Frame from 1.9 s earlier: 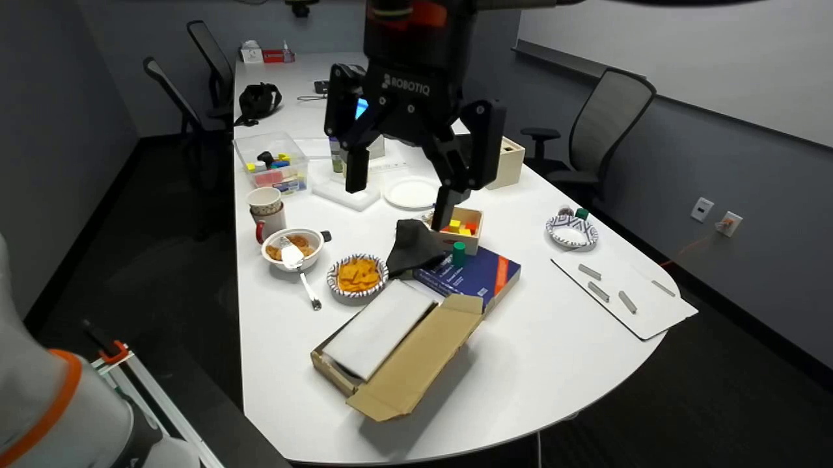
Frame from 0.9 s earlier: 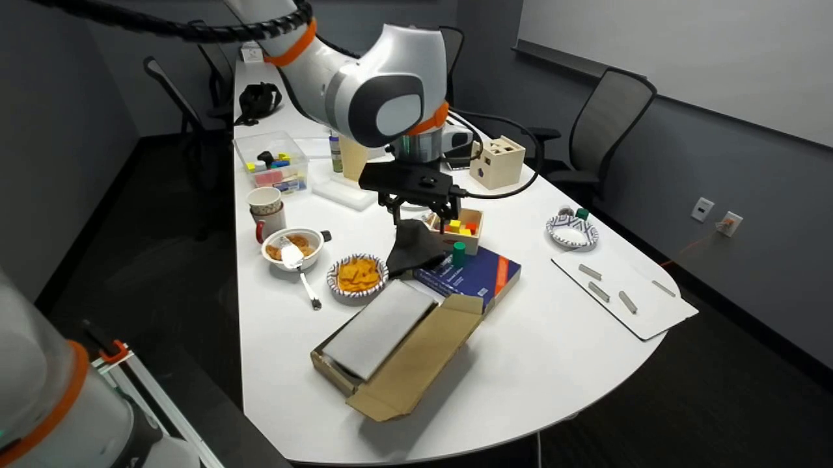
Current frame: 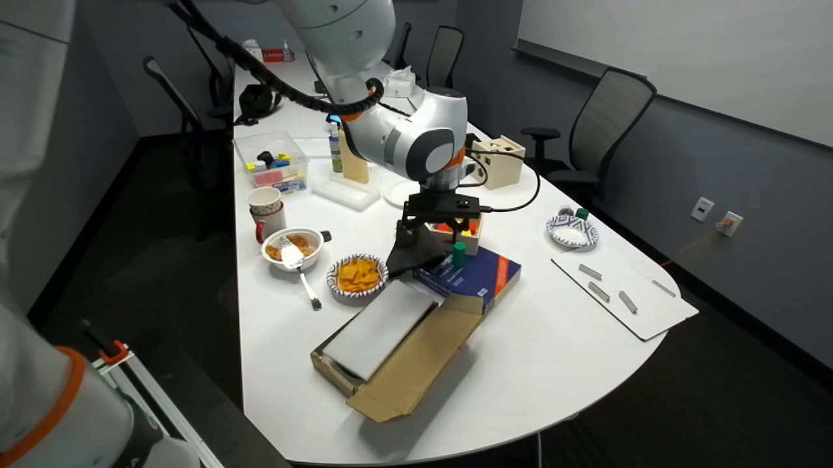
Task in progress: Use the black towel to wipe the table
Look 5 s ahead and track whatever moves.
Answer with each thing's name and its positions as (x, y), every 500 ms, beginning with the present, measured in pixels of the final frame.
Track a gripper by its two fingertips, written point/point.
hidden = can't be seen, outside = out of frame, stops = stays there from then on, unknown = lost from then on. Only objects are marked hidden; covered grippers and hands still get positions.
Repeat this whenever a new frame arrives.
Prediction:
black towel: (415, 248) (415, 249) (414, 250) (411, 247) (390, 238) (363, 227) (362, 234) (362, 243) (363, 235) (368, 230) (384, 238)
gripper: (452, 243)/(416, 242) (447, 244)/(413, 245) (438, 251)/(422, 251) (430, 249)/(428, 249) (409, 234)/(408, 234) (366, 207)/(365, 207) (366, 229)/(365, 229) (360, 246)/(358, 246) (344, 233)/(342, 233) (367, 226)/(366, 226) (385, 240)/(384, 239)

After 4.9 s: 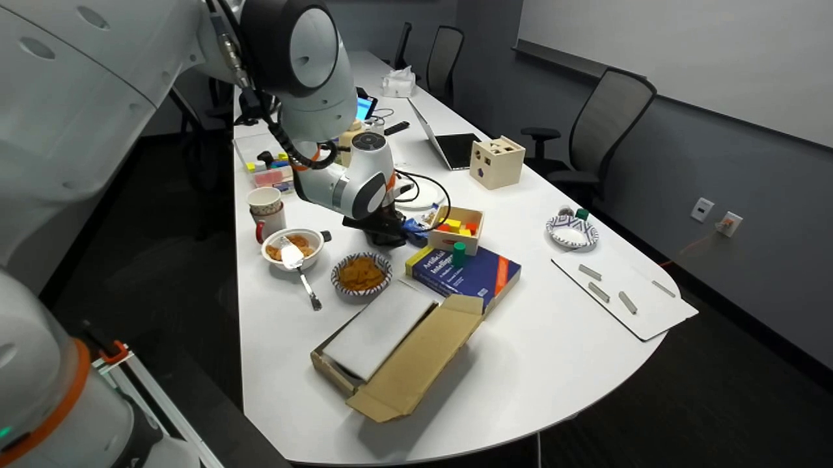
black towel: (387, 234) (368, 238) (350, 234) (360, 233) (373, 236) (362, 236) (352, 236) (357, 233) (377, 233) (385, 240) (368, 242)
gripper: (386, 233)/(385, 233) (368, 244)/(367, 244) (337, 235)/(335, 235) (357, 231)/(355, 231) (390, 241)/(388, 240) (369, 250)/(368, 250) (337, 245)/(336, 244) (343, 234)/(342, 234) (384, 231)/(382, 231) (396, 248)/(394, 248) (365, 248)/(364, 248)

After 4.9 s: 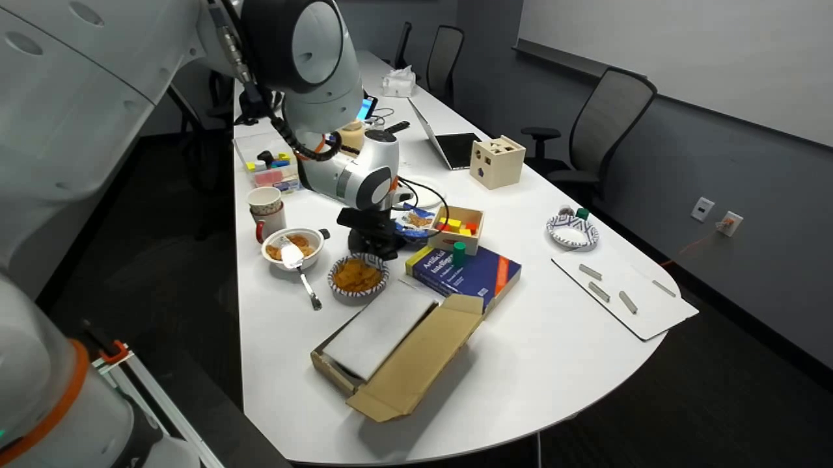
black towel: (374, 244) (353, 236) (353, 231) (371, 236) (375, 245) (357, 244) (362, 225) (384, 208) (404, 208) (420, 227) (435, 246)
patterned bowl of orange chips: (358, 277) (351, 274) (351, 274) (351, 274) (349, 277) (332, 283) stops
gripper: (375, 250)/(373, 250) (344, 243)/(342, 243) (349, 233)/(348, 233) (380, 238)/(379, 237) (379, 252)/(378, 251) (353, 247)/(352, 247) (354, 217)/(352, 216) (371, 191)/(370, 190) (399, 200)/(398, 200) (413, 233)/(411, 232) (425, 237)/(424, 237)

